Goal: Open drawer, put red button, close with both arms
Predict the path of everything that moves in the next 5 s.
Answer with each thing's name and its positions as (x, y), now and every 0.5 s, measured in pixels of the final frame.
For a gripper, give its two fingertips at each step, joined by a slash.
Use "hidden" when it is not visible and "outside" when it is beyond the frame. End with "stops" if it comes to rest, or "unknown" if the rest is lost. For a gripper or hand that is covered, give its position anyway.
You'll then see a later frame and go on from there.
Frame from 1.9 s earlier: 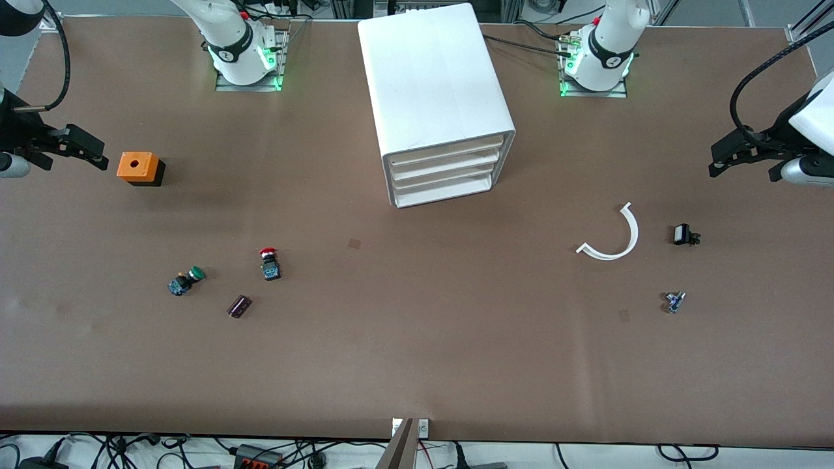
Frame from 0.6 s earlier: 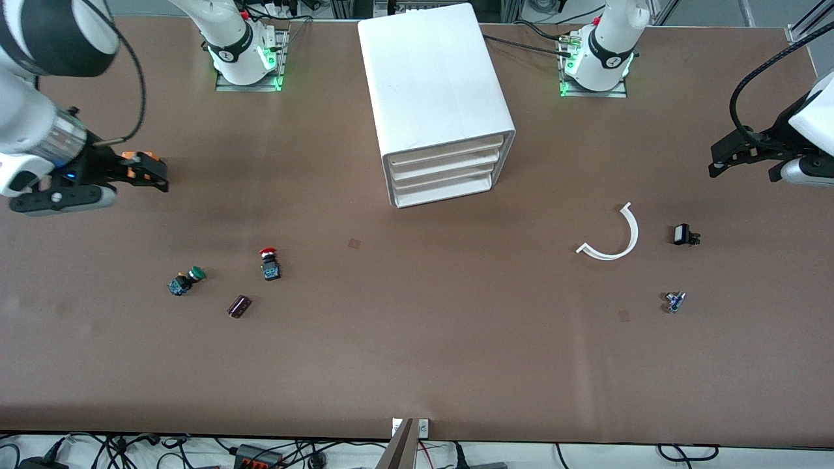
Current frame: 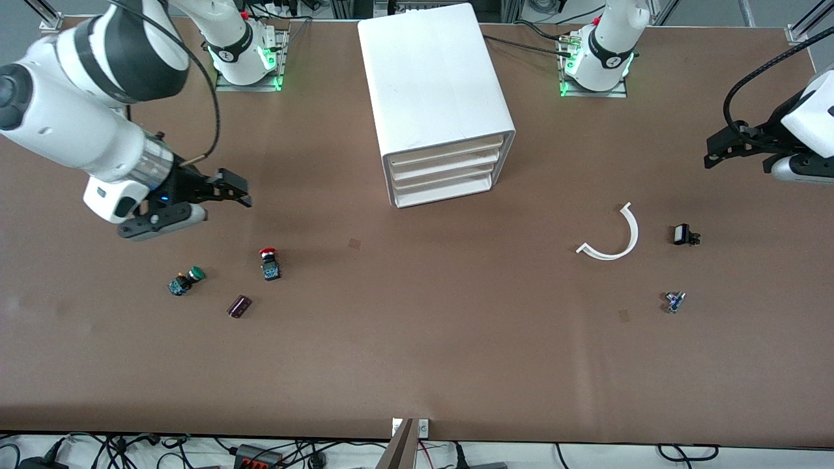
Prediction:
white drawer: (440, 137) (440, 137) (440, 137) (440, 137) (440, 137) (440, 137) (442, 148) (449, 181) (451, 189) stops
robot's left gripper: (705, 163)/(759, 167) (634, 131)/(673, 143) (536, 169)/(559, 181) (485, 189)/(494, 203) (471, 165)/(477, 179) (465, 156)/(467, 163) (467, 170)/(467, 172) (480, 217)/(481, 222) (504, 217)/(514, 236) (576, 225)/(601, 246) (646, 247)/(687, 271)
robot's right gripper: (209, 217)/(249, 204) (260, 220)/(300, 203) (237, 228)/(277, 213) (233, 250)/(273, 237) (243, 275)/(280, 264) (246, 272)/(281, 263) (247, 270)/(281, 261) (257, 268)/(273, 264) (257, 285)/(273, 280) (308, 275)/(325, 266) (382, 228)/(400, 221)

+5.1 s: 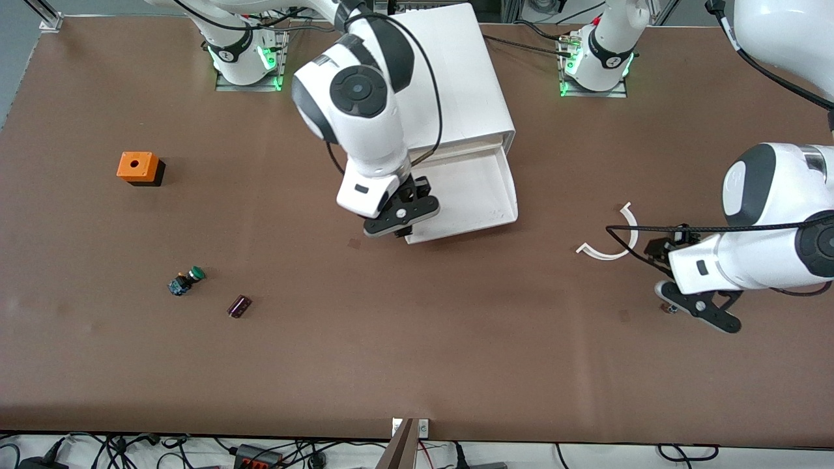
white drawer: (451, 190) (451, 190) (451, 190) (451, 190) (451, 190) (451, 190) (450, 187) (448, 179) (440, 141) stops
robot's left gripper: (651, 259)/(693, 282) (660, 279)/(706, 293) (660, 279)/(705, 292) (654, 275)/(698, 288) (633, 272)/(675, 278) (570, 275)/(606, 271) (481, 262)/(516, 256) (453, 225)/(489, 223) (437, 185)/(472, 187) (440, 181)/(474, 183) (486, 208)/(523, 205)
robot's right gripper: (389, 223)/(407, 217) (423, 199)/(440, 193) (435, 202)/(451, 197) (438, 205)/(453, 200) (431, 208)/(468, 197) (327, 247)/(374, 245) (201, 258)/(249, 257) (109, 247)/(157, 249) (35, 205)/(89, 209) (25, 186)/(79, 189) (42, 169)/(94, 172)

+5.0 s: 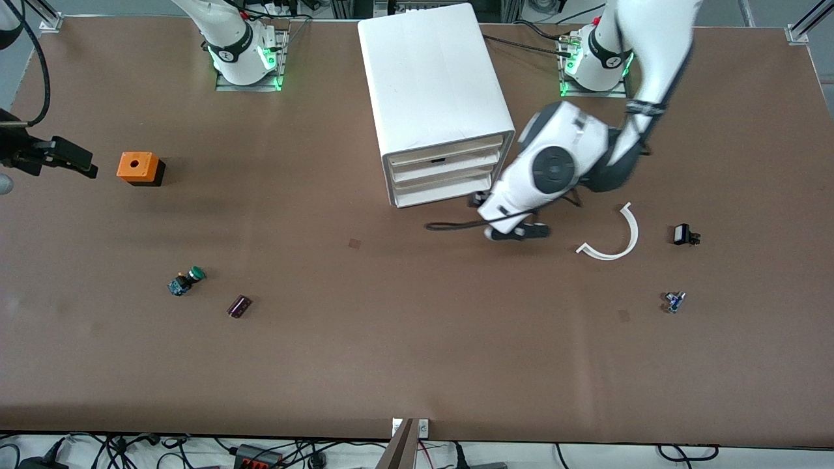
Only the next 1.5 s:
robot's left gripper: (476, 203)/(512, 201) (592, 216)/(639, 216) (689, 191)/(741, 195) (698, 170)/(752, 174)

